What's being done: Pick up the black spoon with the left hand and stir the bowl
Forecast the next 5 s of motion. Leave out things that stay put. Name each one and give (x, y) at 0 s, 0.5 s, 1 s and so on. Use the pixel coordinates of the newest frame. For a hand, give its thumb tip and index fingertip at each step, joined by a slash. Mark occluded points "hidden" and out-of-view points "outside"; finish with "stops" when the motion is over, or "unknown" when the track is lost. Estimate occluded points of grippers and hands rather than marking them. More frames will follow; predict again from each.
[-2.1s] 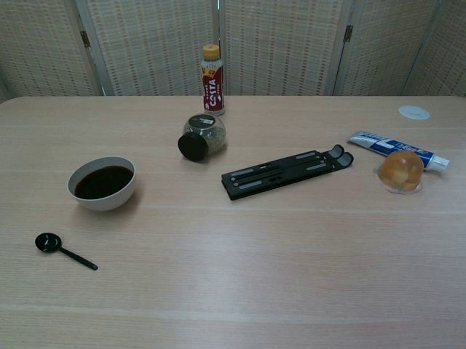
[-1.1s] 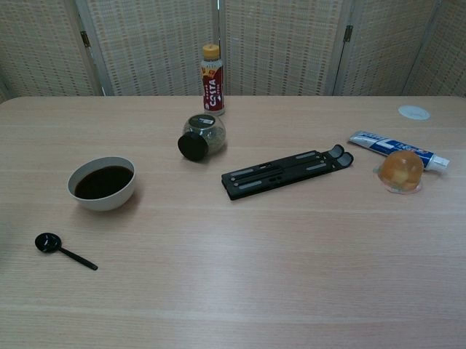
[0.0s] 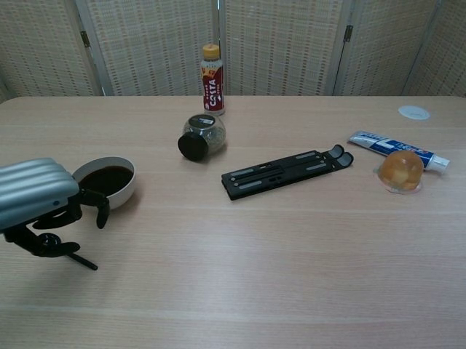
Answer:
black spoon: (64, 251) (64, 251) (64, 251) (64, 251) (64, 251) (64, 251) (67, 251) (74, 249) (65, 243) (67, 206) (97, 164)
left robot hand: (78, 246)/(100, 227) (76, 264)/(93, 248) (80, 271)/(95, 255) (80, 269)/(91, 256) (77, 266)/(85, 254) (75, 263)/(82, 255) (80, 262)/(87, 257) (81, 262)/(85, 258) (75, 256)/(80, 251) (77, 210)/(81, 205) (106, 156)/(109, 149)

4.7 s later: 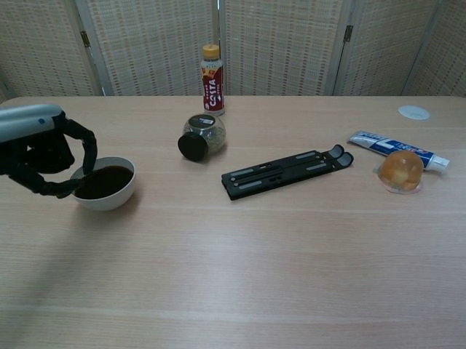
black spoon: (73, 185) (114, 150) (108, 163) (107, 175) (113, 179) (105, 180) (115, 181) (108, 178) (114, 179) stops
left robot hand: (82, 182)/(87, 174) (122, 139)/(124, 132) (118, 155)/(120, 148) (120, 170)/(121, 163) (126, 175)/(128, 169) (117, 175)/(120, 169) (129, 177)/(132, 171) (120, 173)/(122, 167) (127, 174)/(130, 168) stops

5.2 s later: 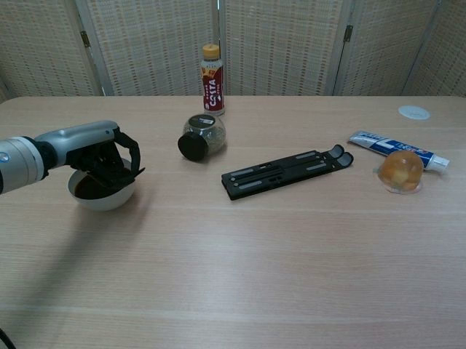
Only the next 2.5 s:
black spoon: (118, 183) (116, 175) (103, 182) (117, 176) (111, 182) (108, 184)
left robot hand: (133, 179)/(135, 173) (129, 169)/(131, 164) (116, 178)/(119, 172) (131, 169)/(133, 163) (123, 167)/(136, 136) (67, 139)/(79, 86)

